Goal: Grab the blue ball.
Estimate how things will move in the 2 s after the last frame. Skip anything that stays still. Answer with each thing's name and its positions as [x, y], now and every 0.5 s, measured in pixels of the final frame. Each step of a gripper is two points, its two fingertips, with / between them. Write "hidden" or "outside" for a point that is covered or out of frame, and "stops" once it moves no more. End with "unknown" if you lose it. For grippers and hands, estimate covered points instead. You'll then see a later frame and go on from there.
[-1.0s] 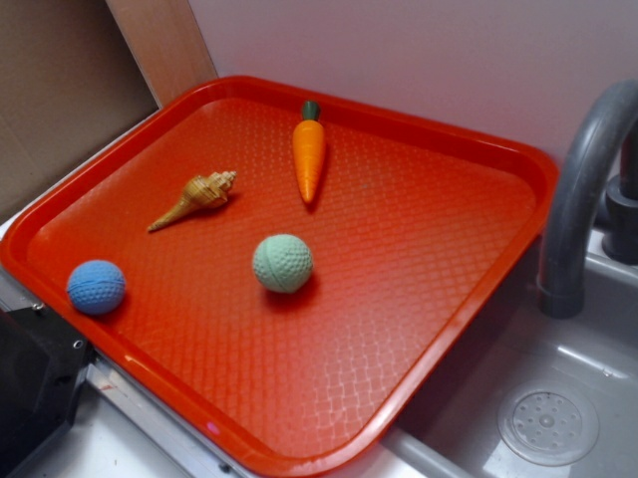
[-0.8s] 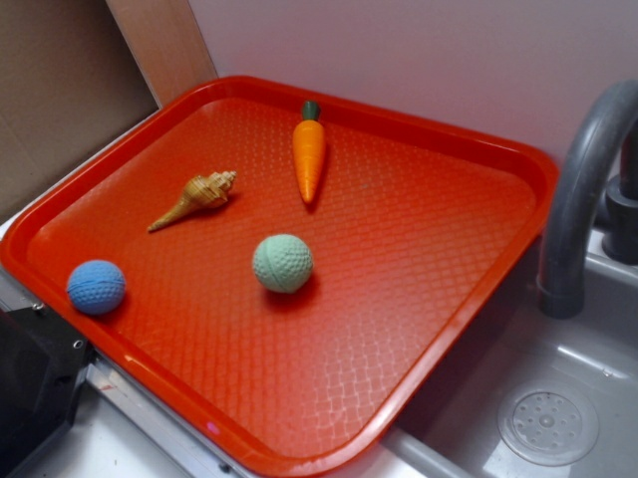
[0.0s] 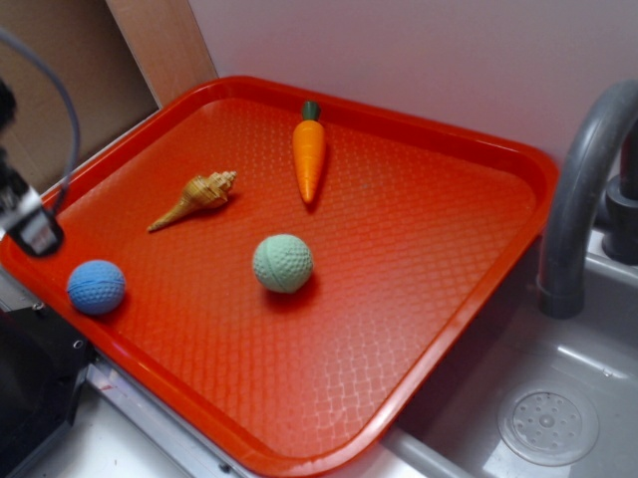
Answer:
blue ball: [97, 288] [107, 293] [99, 283] [74, 119] [53, 9]
black robot gripper: [46, 248]/[14, 177] [110, 317]/[84, 257] [110, 318]/[89, 262] [97, 150]/[60, 103] [79, 28]/[38, 0]

